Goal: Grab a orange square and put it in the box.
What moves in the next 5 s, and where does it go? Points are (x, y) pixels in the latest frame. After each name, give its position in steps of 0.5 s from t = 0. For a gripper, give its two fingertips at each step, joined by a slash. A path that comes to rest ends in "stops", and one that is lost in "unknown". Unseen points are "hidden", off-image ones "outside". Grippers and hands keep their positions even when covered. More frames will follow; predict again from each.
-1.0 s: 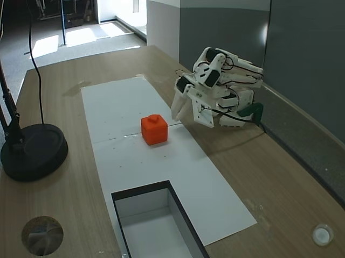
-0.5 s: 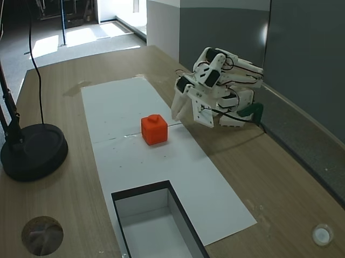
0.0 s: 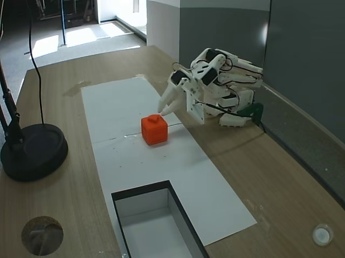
orange cube: (154, 130) (154, 130) (154, 130) (154, 130) (154, 130) (154, 130) (155, 130) (152, 128) (130, 99) (143, 125) (150, 167)
white robot gripper: (159, 112)/(162, 114) (144, 57)/(158, 88) (135, 81)/(170, 100) (135, 111)/(175, 109) (140, 123)/(168, 118) (134, 123)/(165, 121) (138, 130)/(165, 127) (139, 134)/(161, 130) (113, 107)/(141, 101) (127, 132)/(154, 123) (136, 159)/(161, 151)

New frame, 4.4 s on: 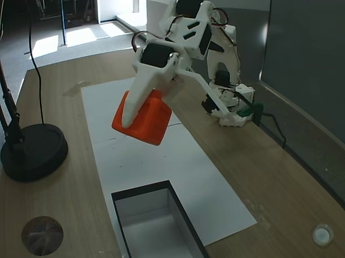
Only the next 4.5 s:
orange cube: (142, 117) (149, 159) (156, 201) (160, 226) stops
white robot gripper: (126, 127)/(153, 118) (134, 153)/(160, 145) (143, 180)/(167, 173) (140, 166)/(157, 162) (120, 90)/(123, 93) (188, 10)/(189, 14) (193, 28)/(194, 32) (182, 37)/(183, 41) (161, 88)/(163, 90) (166, 114)/(169, 115)

